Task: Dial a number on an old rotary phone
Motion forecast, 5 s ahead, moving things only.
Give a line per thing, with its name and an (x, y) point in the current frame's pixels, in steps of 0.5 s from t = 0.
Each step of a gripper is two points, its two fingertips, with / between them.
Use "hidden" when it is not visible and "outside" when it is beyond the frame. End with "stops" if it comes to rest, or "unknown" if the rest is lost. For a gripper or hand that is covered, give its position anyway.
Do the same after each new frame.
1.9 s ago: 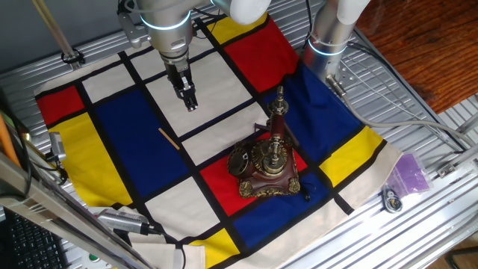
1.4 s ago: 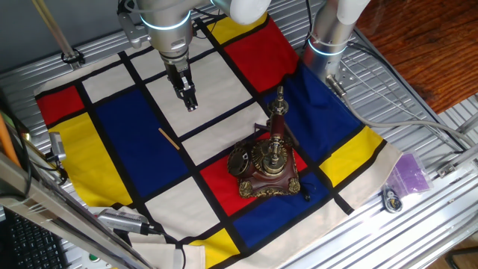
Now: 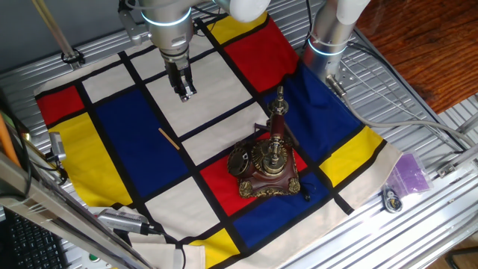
gripper: (185, 100)/(185, 99) (185, 100)/(185, 100) (183, 104)/(183, 104) (174, 106)/(174, 106) (165, 108)/(165, 108) (162, 113)/(162, 113) (160, 115)/(160, 115) (161, 118)/(161, 118) (165, 123)/(165, 123) stops

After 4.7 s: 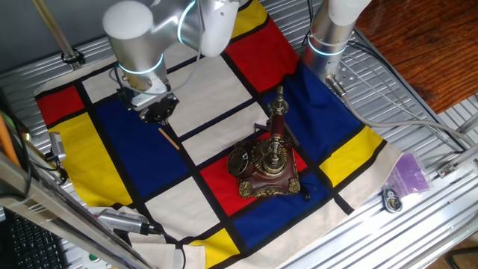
gripper: (164, 123)/(164, 123) (165, 122)/(165, 122) (164, 123)/(164, 123) (155, 129)/(152, 131) (161, 129)/(152, 135) (161, 132)/(156, 136) (164, 133)/(159, 136) stops

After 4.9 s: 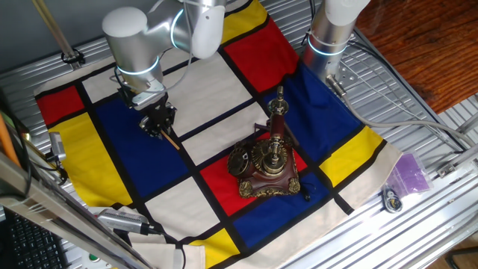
thin wooden stick: (169, 139) (169, 139) (169, 139) (169, 139) (169, 140) (168, 140) (168, 140) (168, 140) (167, 139) (163, 129) (161, 126)
gripper: (167, 134)/(162, 137) (167, 135)/(162, 138) (168, 135)/(163, 138) (168, 135)/(163, 138) (168, 135)/(163, 138) (168, 135)/(163, 138) (168, 135)/(163, 138) (168, 135)/(163, 138) (168, 135)/(163, 138) (161, 122)/(159, 123) (159, 120)/(157, 121)

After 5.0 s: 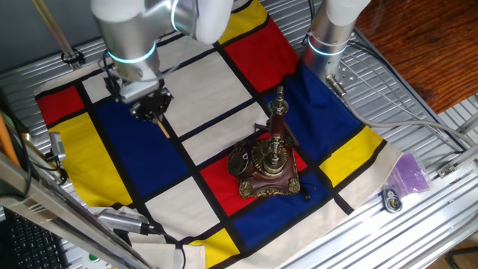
thin wooden stick: (161, 126) (164, 129) (165, 129) (166, 127) (166, 127) (167, 126) (176, 129) (193, 137) (210, 144) (211, 146) (205, 143)
gripper: (159, 120)/(157, 121) (161, 122)/(159, 123) (162, 122)/(160, 123) (162, 120)/(161, 121) (162, 120)/(160, 122) (162, 120)/(160, 122) (171, 124)/(170, 126) (196, 133)/(195, 135) (205, 141)/(204, 143) (205, 140)/(204, 142) (192, 136)/(191, 138)

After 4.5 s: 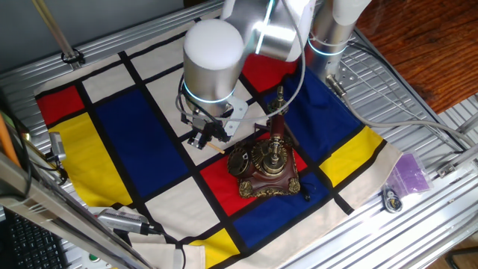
thin wooden stick: (211, 146) (205, 143) (199, 140) (206, 143) (213, 146) (219, 148) (218, 147) (218, 148) (222, 148) (227, 149) (229, 150)
gripper: (205, 140)/(204, 142) (192, 136)/(191, 138) (192, 136)/(191, 138) (200, 139)/(199, 141) (212, 142)/(211, 144) (212, 141)/(211, 143) (211, 143)/(210, 145) (212, 143)/(210, 145) (216, 142)/(215, 144) (221, 143)/(220, 145) (223, 146)/(222, 148)

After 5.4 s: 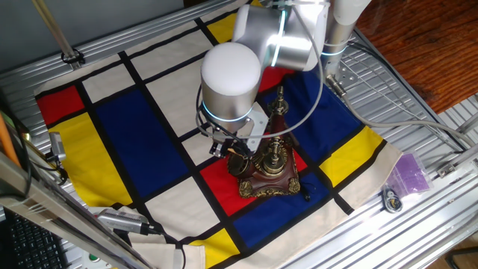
thin wooden stick: (232, 151) (233, 152) (234, 153) (235, 154) (235, 155) (235, 157) (235, 159) (235, 160) stops

